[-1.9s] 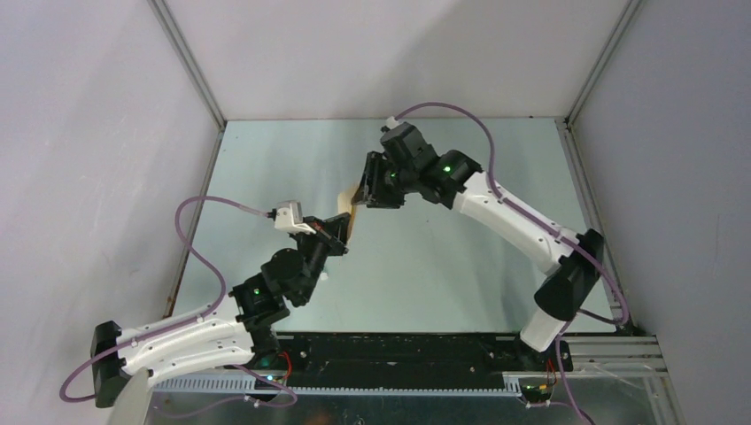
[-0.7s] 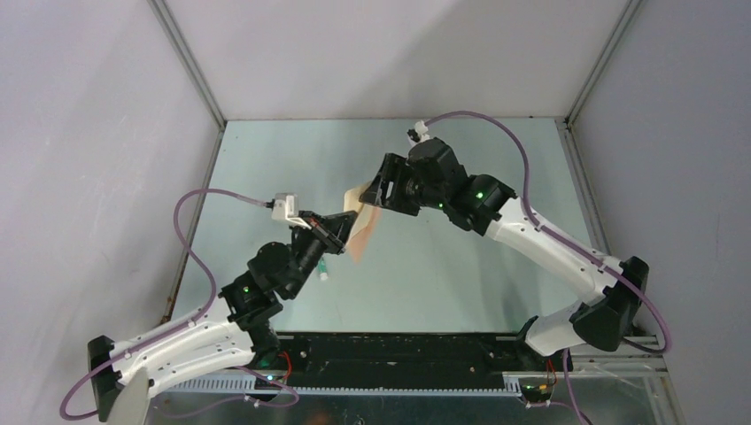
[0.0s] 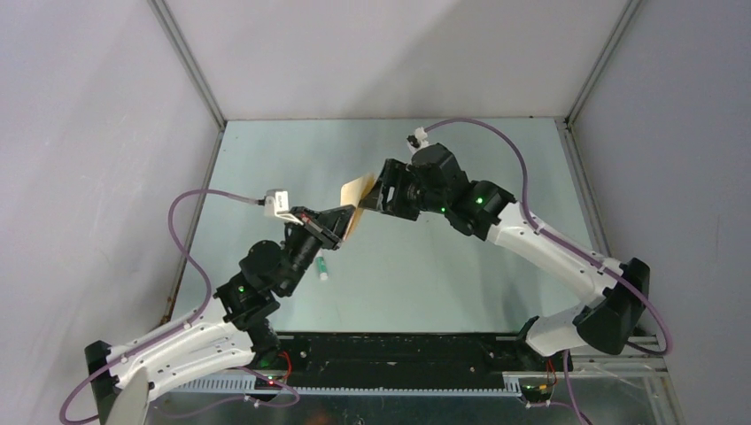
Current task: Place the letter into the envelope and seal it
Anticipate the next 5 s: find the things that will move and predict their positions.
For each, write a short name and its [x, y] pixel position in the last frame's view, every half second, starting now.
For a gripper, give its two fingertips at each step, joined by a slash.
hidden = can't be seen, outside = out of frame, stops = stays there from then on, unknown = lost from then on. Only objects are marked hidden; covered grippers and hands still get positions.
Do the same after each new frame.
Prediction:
tan paper envelope: [357, 205] [363, 215] [350, 206] [342, 209] [357, 218] [365, 219] [359, 213] [355, 208] [355, 209] [365, 206] [383, 205]
robot's left gripper: [352, 205]/[352, 205] [354, 206]/[354, 206] [355, 206]/[355, 206] [356, 206]/[356, 206] [355, 206]/[355, 206] [355, 206]/[355, 206] [355, 206]/[355, 206] [355, 206]/[355, 206] [354, 206]/[354, 206] [352, 201]/[352, 201] [378, 196]/[378, 196]
robot's right gripper: [361, 203]/[380, 208] [367, 201]/[375, 204] [367, 204]/[367, 204] [356, 204]/[356, 204] [360, 205]/[364, 206] [362, 207]/[367, 209] [359, 209]/[363, 211] [356, 212]/[360, 213] [351, 216]/[355, 218] [363, 203]/[374, 209] [420, 206]/[439, 209]

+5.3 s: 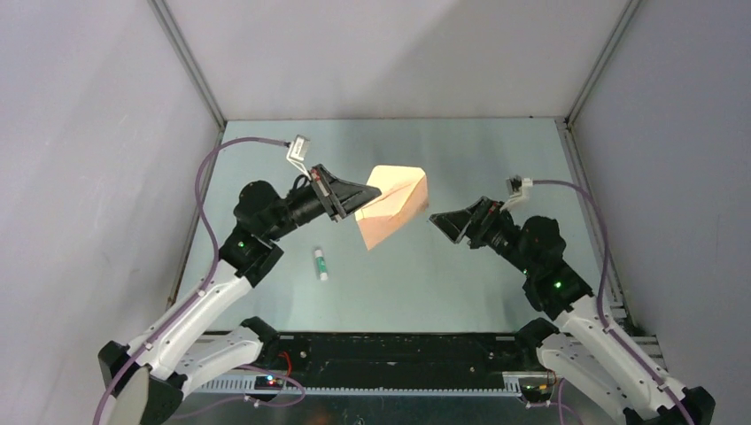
tan paper envelope: [393, 204] [400, 193] [405, 193] [411, 198] [407, 216] [398, 229] [371, 221] [385, 237] [404, 262] [402, 273] [406, 276]
robot's left gripper: [379, 189]/[379, 189] [376, 172]/[376, 172] [375, 170]/[375, 170] [374, 179]/[375, 178] [370, 190]/[380, 197] [381, 206]/[381, 206] [367, 200]/[367, 200] [386, 228]/[386, 228] [394, 244]/[394, 244] [384, 256]/[384, 256] [387, 258]/[387, 258]
robot's right gripper: [430, 216]/[447, 218] [416, 213]/[419, 206] [413, 209]/[410, 199] [409, 201]/[409, 201] [415, 219]/[415, 219] [408, 232]/[408, 232] [415, 216]/[433, 213] [427, 229]/[451, 235] [452, 228]/[479, 240] [408, 264]/[437, 268] [391, 270]/[421, 273]

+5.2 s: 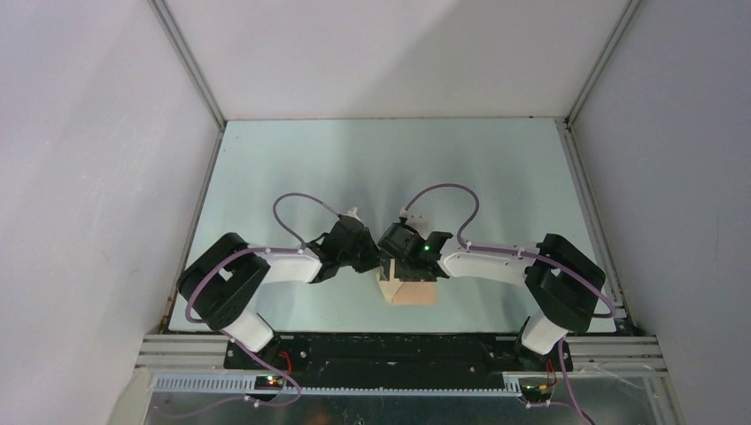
tan paper envelope: [407, 277] [406, 281] [408, 280] [410, 280] [412, 280] [414, 273] [414, 266] [413, 265] [411, 265] [409, 261] [407, 257]
robot's right gripper: [386, 274]/[418, 275] [390, 272]/[422, 271] [396, 271]/[428, 271] [396, 281]/[428, 275] [400, 285]/[431, 276] [397, 294]/[428, 280] [399, 286]/[431, 276] [389, 281]/[420, 268] [407, 283]/[437, 269] [407, 289]/[435, 271] [416, 278]/[443, 261]

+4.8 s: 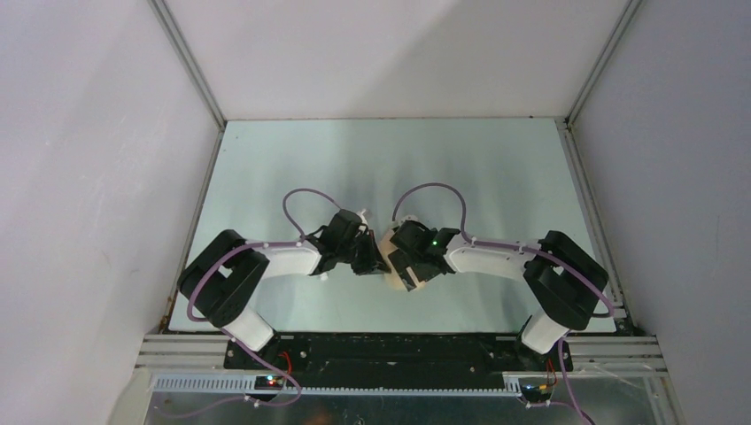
green and white glue stick: [322, 264] [322, 264] [322, 264] [322, 264] [322, 264] [322, 264] [322, 264] [322, 264] [334, 251] [360, 216] [362, 211]
white glue stick cap: hidden hidden hidden hidden hidden [318, 251] [318, 251] hidden hidden [357, 202] [358, 197]
robot's left gripper: [390, 270]/[390, 270] [393, 274]/[393, 274] [394, 275]/[394, 275] [394, 276]/[394, 276] [388, 279]/[388, 279] [350, 244]/[370, 240] [298, 256]/[324, 246] [314, 263]/[326, 259] [331, 258]/[331, 258] [364, 209]/[364, 209] [368, 196]/[368, 196]
robot's right gripper: [413, 281]/[440, 264] [421, 269]/[449, 255] [416, 261]/[445, 248] [403, 269]/[431, 255] [414, 246]/[444, 238] [419, 246]/[447, 242] [421, 240]/[449, 240] [422, 243]/[449, 244] [423, 240]/[451, 241] [389, 246]/[413, 241] [370, 225]/[385, 224]

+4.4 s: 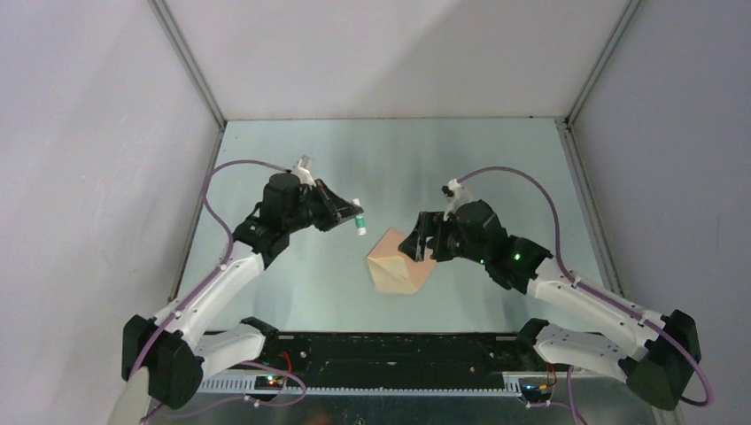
green and white glue stick: [359, 217] [361, 212] [363, 207] [365, 203] [364, 203] [372, 203] [376, 205] stops
white glue stick cap: [357, 203] [358, 198] [358, 193] [359, 189] [357, 188] [365, 189] [369, 192] [370, 196] stops
robot's left gripper: [360, 211]/[360, 211] [367, 197]/[367, 197] [365, 195]/[365, 195] [364, 195]/[364, 195] [362, 195]/[362, 195] [356, 207]/[369, 190] [360, 202]/[371, 188] [366, 198]/[371, 191] stops
robot's right gripper: [400, 245]/[426, 242] [371, 227]/[389, 224] [366, 214]/[374, 213] [365, 211]/[369, 211] [363, 212]/[364, 212] [368, 211]/[370, 211] [377, 219]/[379, 219] [376, 221]/[378, 220] [375, 221]/[377, 221] [372, 217]/[376, 216] [365, 211]/[367, 211]

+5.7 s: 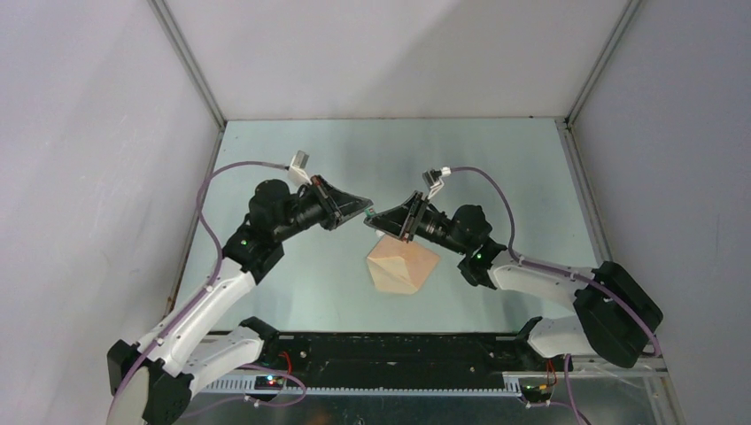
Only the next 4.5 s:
green and white glue stick: [373, 218] [382, 223] [380, 237] [400, 231] [409, 236] [411, 239] [413, 238] stops
white glue stick cap: [367, 207] [378, 211] [331, 170] hidden hidden hidden hidden hidden hidden [310, 227]
robot's left gripper: [367, 200]/[367, 200] [376, 206]/[376, 205] [330, 166]/[330, 166] [308, 178]/[308, 177] [301, 216]/[302, 216] [308, 220]/[308, 220] [309, 228]/[315, 225] [309, 230]/[318, 226] [298, 237]/[325, 224] [295, 214]/[323, 200]
robot's right gripper: [366, 218]/[367, 219] [375, 225]/[376, 226] [374, 240]/[375, 241] [391, 236]/[392, 236] [402, 239]/[404, 239] stops

